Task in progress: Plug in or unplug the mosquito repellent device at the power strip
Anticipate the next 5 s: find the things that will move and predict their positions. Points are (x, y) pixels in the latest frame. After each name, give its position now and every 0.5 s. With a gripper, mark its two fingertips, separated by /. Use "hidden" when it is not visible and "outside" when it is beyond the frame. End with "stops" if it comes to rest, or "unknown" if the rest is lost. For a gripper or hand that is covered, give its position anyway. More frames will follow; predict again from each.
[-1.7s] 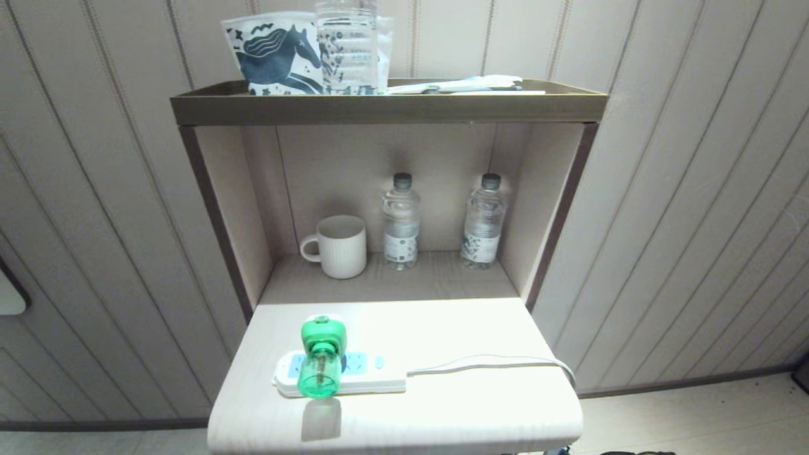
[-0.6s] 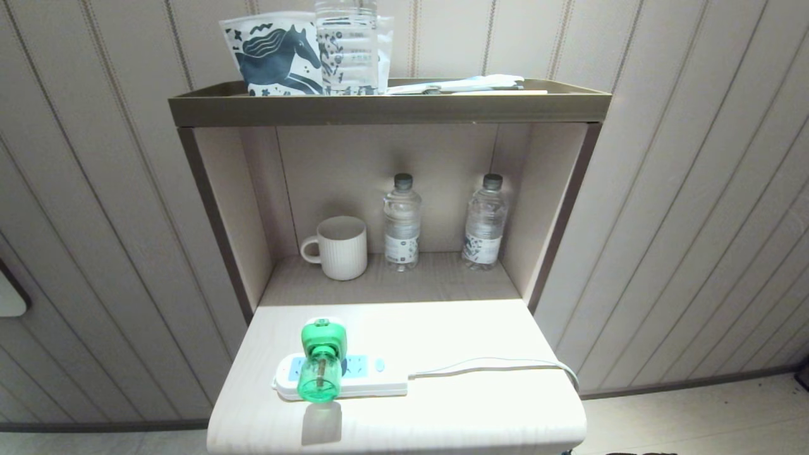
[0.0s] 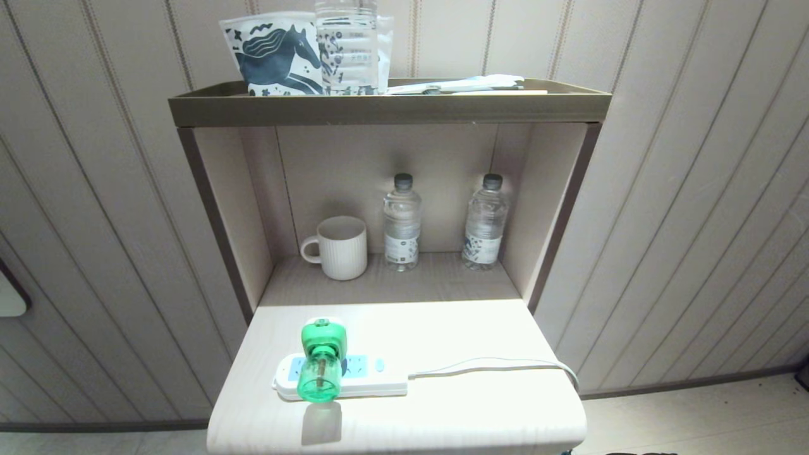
robot's left gripper: outside outside outside outside outside outside outside outside outside outside (44, 98)/(46, 98)
robot's right gripper: outside outside outside outside outside outside outside (602, 251)/(604, 251) (514, 259)/(517, 258) (481, 257)/(483, 257) (471, 266)/(473, 265)

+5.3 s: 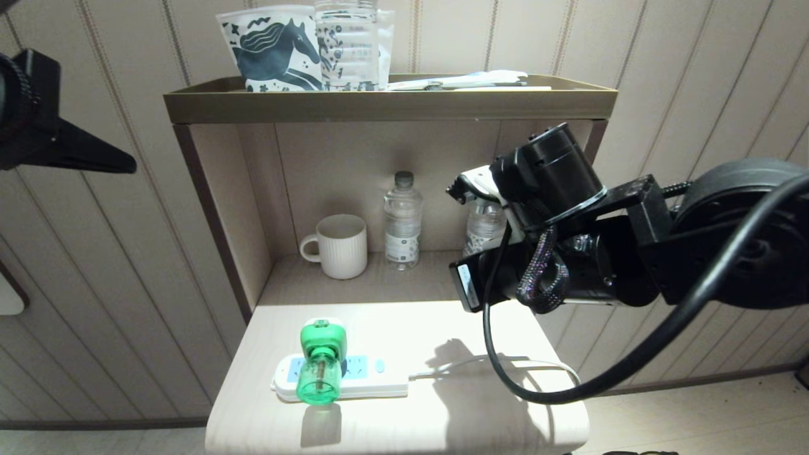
robot's left gripper: (136, 172)/(138, 172) (244, 239)/(246, 238) (252, 330)/(254, 329) (269, 333)/(306, 325) (281, 341)/(350, 329) (288, 348)/(367, 337) (290, 354)/(371, 342) (285, 352)/(365, 344) (286, 354)/(364, 356) (299, 358)/(355, 360) (307, 358)/(348, 359)
robot's right gripper: (462, 275)/(464, 274) (443, 306)/(445, 305) (441, 326)/(443, 325) (441, 339)/(443, 338) (443, 346)/(445, 345) (441, 346)/(444, 345) (441, 344)/(443, 344) (440, 344)/(443, 343) (439, 346)/(441, 345) (439, 347)/(441, 346) (429, 341)/(431, 340)

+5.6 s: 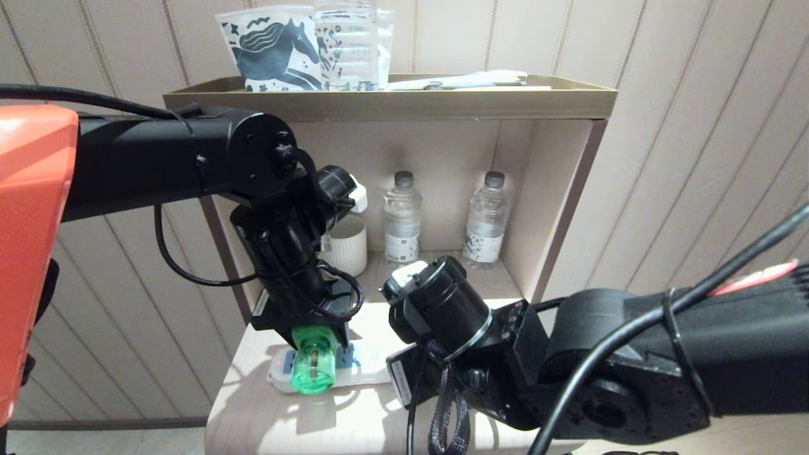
green mosquito repellent device: (315, 353) (316, 351) (317, 349) (317, 347) (316, 342) (318, 333) (319, 325) (307, 317) (294, 302) (289, 295) (289, 296)
white power strip: (334, 365) (335, 364) (336, 363) (336, 362) (337, 358) (338, 353) (337, 353) (337, 352) (342, 347) (360, 339) (377, 333)
robot's left gripper: (301, 349)/(341, 347) (304, 345)/(344, 342) (304, 348)/(344, 344) (305, 345)/(344, 341) (309, 344)/(348, 339) (311, 333)/(349, 328) (312, 327)/(349, 321) (297, 315)/(335, 308) (280, 301)/(319, 292) (281, 293)/(319, 284) (282, 295)/(320, 286)
robot's right gripper: (409, 355)/(412, 354) (388, 354)/(390, 353) (383, 351)/(385, 350) (384, 369)/(386, 368) (383, 378)/(385, 377) (385, 386)/(387, 384) (385, 388)/(387, 387) (384, 385)/(386, 384) (390, 371)/(392, 370) (404, 339)/(406, 338) (425, 316)/(427, 315)

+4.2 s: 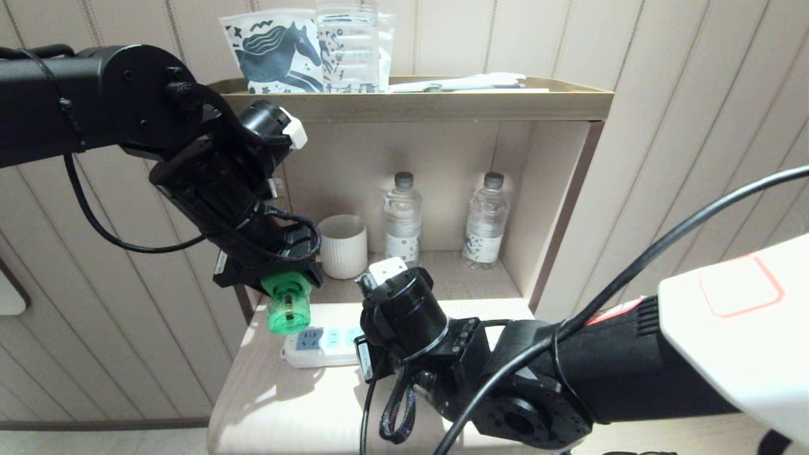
green mosquito repellent device: (288, 296) (289, 295) (289, 297) (285, 304) (278, 322) (289, 327) (293, 326) (297, 332) (295, 337) stops
white power strip: (344, 345) (370, 336) (379, 332) stops
robot's left gripper: (280, 296)/(318, 287) (282, 294)/(319, 284) (282, 295)/(320, 286) (277, 304)/(315, 295) (264, 317)/(302, 311) (281, 321)/(314, 315) (281, 321)/(315, 315) (280, 319)/(332, 310) (275, 293)/(335, 280) (263, 292)/(305, 283) (245, 290)/(247, 290)
robot's right gripper: (396, 357)/(398, 356) (408, 332)/(410, 331) (429, 309)/(432, 309) (440, 304)/(442, 303) (454, 289)/(456, 288) (457, 278)/(460, 278) (457, 276)/(459, 275) (455, 273)/(457, 273) (455, 273)/(457, 273) (455, 273)/(457, 272) (464, 277)/(466, 276)

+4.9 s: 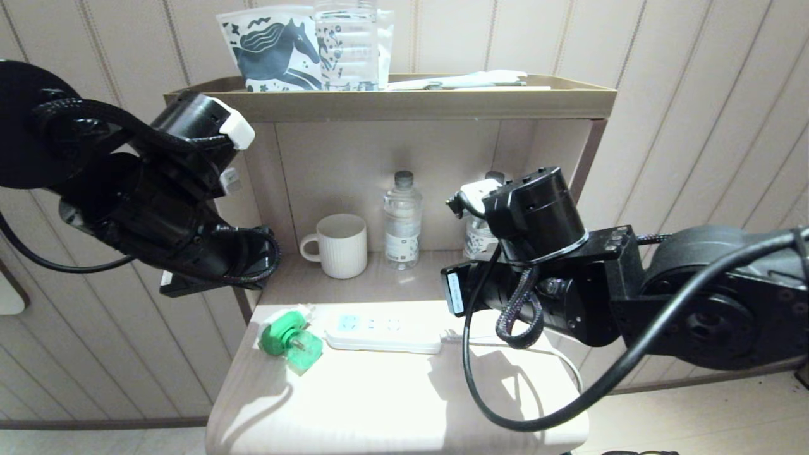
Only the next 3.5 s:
robot's left gripper: (260, 288)/(262, 287) (159, 305)/(161, 305) outside outside outside outside outside outside
robot's right gripper: (458, 276)/(461, 275) (513, 286)/(515, 286) (669, 315)/(672, 314) outside/(697, 239) outside outside outside outside

